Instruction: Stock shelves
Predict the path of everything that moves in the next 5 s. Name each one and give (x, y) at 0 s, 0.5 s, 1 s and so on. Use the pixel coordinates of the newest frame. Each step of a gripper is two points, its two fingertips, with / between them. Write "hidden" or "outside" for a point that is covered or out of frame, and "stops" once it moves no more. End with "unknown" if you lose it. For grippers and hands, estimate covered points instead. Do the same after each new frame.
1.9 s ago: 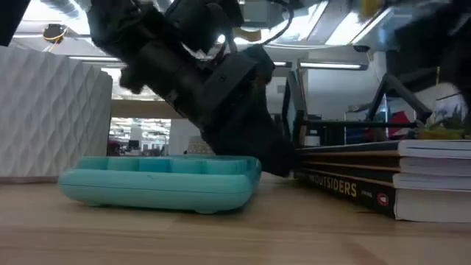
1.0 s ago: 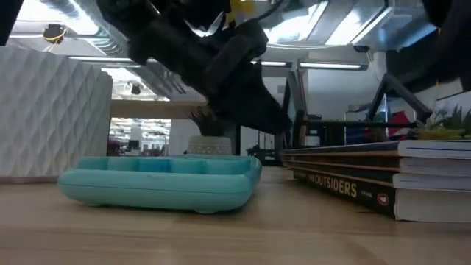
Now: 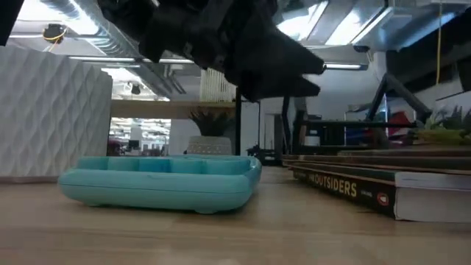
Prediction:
brown notebook: (408, 152) (408, 152) (403, 153) (401, 152) (402, 151) (404, 146) (403, 137) (396, 100) (384, 86) (367, 87) (357, 90)
brown notebook: (394, 163) (394, 163) (381, 164) (375, 164) stops
black Outsiders book: (386, 194) (386, 194) (381, 199) stops
left gripper: (319, 91)/(325, 68) (319, 91)/(325, 68) (311, 60)/(311, 26) (304, 66)/(304, 35) (300, 88)/(301, 63) (298, 91)/(300, 65) (298, 90)/(301, 64) (304, 79)/(312, 50) (293, 84)/(294, 53) (271, 100)/(257, 66) (256, 115)/(233, 78)
right gripper: outside outside (367, 132)/(394, 149) outside outside outside outside outside outside outside (449, 120)/(465, 138)

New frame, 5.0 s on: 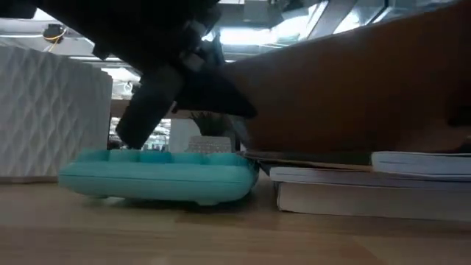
brown notebook: (357, 90) (322, 107) (353, 91) (353, 90) (355, 73) (379, 66) (389, 63) (382, 55) (373, 62) (372, 61) (338, 11)
brown notebook: (375, 161) (370, 163) (383, 165) (386, 165) (387, 166) (387, 166) (385, 166) (381, 166) (364, 165) stops
brown notebook: (374, 177) (374, 177) (383, 181) (385, 182) (386, 183) (386, 183) (384, 182) (381, 182) (372, 181) stops
left gripper: (256, 115)/(233, 78) (249, 130)/(228, 103) (263, 116)/(237, 85) (263, 109)/(237, 80) (270, 68)/(247, 47) (266, 36)/(257, 19) (258, 33)/(255, 15) (253, 36)/(249, 15) (250, 46)/(246, 25) (250, 48)/(245, 28) (245, 32)/(241, 13)
right gripper: (449, 120)/(465, 138) (460, 74)/(470, 96) outside (305, 81)/(327, 63) (320, 55)/(339, 40) (364, 46)/(379, 32) (383, 37)/(398, 26) (376, 12)/(392, 7) (371, 28)/(388, 23) (403, 62)/(416, 55) outside

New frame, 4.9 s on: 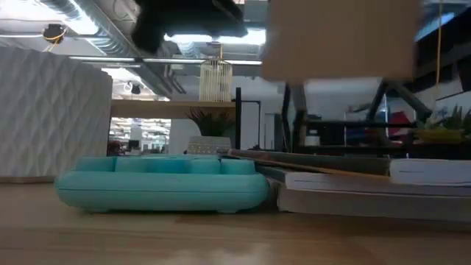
brown notebook: (343, 11) (316, 9) (346, 52) (318, 94) (313, 104) (310, 109) (310, 109) (310, 109) (304, 109) (296, 107) (291, 107)
black book rack: (355, 124) (355, 124) (355, 124) (355, 124) (354, 124) (355, 124) (355, 124) (355, 124) (354, 124) (348, 122) (341, 120)
dark-covered book: (294, 109) (294, 109) (294, 109) (294, 109) (294, 109) (294, 109) (294, 109) (294, 109) (294, 109) (286, 107) (281, 107)
left gripper: (247, 33)/(242, 15) (237, 26)/(235, 7) (238, 27)/(235, 8) (242, 32)/(239, 15) (243, 34)/(240, 17) stops
right gripper: outside outside (352, 38)/(342, 26) (322, 83)/(316, 72) (320, 92)/(312, 83) (318, 98)/(305, 90) (319, 96)/(307, 87) (343, 96)/(332, 94) (320, 116)/(311, 114) (321, 122)/(311, 121) (327, 132)/(318, 128)

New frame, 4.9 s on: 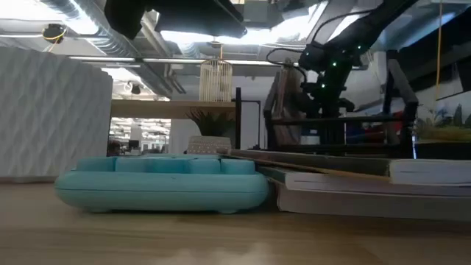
brown notebook: (364, 166) (364, 166) (364, 166) (364, 166) (364, 166) (364, 166) (364, 166) (364, 166) (367, 161) (370, 157) (372, 157)
brown notebook: (372, 181) (372, 181) (372, 181) (372, 181) (372, 181) (372, 181) (372, 181) (372, 181) (371, 175) (369, 169) (367, 168)
black Outsiders book: (379, 201) (379, 201) (379, 201) (379, 201) (379, 201) (379, 201) (379, 201) (379, 201) (374, 194) (370, 187) (369, 185)
black book rack: (341, 120) (341, 120) (341, 120) (341, 120) (345, 121) (351, 124) stops
left gripper: (247, 34)/(243, 18) (247, 34)/(243, 18) (248, 34)/(244, 18) (249, 35)/(245, 20) (249, 38)/(247, 23) (249, 38)/(247, 23) (249, 38)/(247, 23) (258, 63)/(261, 54) (270, 102)/(274, 94) (282, 141)/(288, 133) (287, 156)/(294, 150)
right gripper: (324, 134)/(315, 130) (341, 124)/(332, 123) (358, 115)/(348, 117) (383, 115)/(371, 117) (400, 126)/(386, 124) (392, 122)/(379, 120) (387, 102)/(380, 100) (364, 54)/(355, 48) outside outside outside

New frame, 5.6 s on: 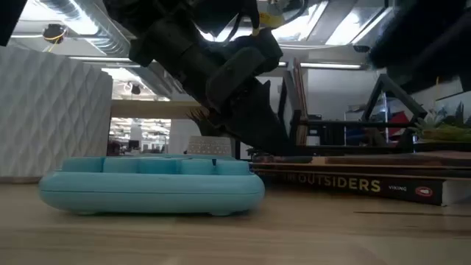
brown notebook: (372, 160) (372, 160) (378, 150) (400, 104) (400, 71) (379, 63) (361, 68) (358, 73) (391, 67) (377, 51) (364, 36)
left gripper: (286, 156)/(294, 151) (286, 156)/(294, 151) (274, 146)/(283, 136) (279, 69)/(284, 61) (320, 44)/(324, 31) (330, 51)/(325, 32) (309, 66)/(293, 40) (284, 86)/(271, 60) (273, 83)/(270, 62) (258, 74)/(257, 55) (244, 65)/(243, 49)
right gripper: (403, 87)/(370, 59) (357, 170)/(332, 130) (344, 156)/(341, 132) (414, 65)/(422, 52) (427, 11)/(440, 4) outside (360, 39)/(375, 24) (352, 76)/(368, 56) (390, 59)/(404, 42) (374, 39)/(384, 26) (358, 20)/(364, 9)

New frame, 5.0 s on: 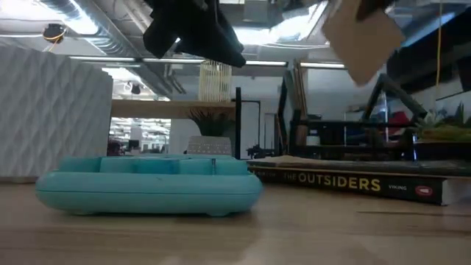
brown notebook: (364, 36) (343, 65) (323, 94) (314, 106) (313, 107) (313, 107) (309, 107) (305, 107) (303, 107) (299, 107) (296, 107)
right gripper: (358, 20)/(364, 9) (339, 50)/(341, 39) (321, 81)/(318, 69) (317, 87)/(311, 77) (322, 77)/(314, 72) (337, 87)/(328, 85) (335, 116)/(327, 113) (328, 132)/(321, 129) (327, 136)/(320, 132) (324, 135)/(317, 132) (322, 135)/(314, 131)

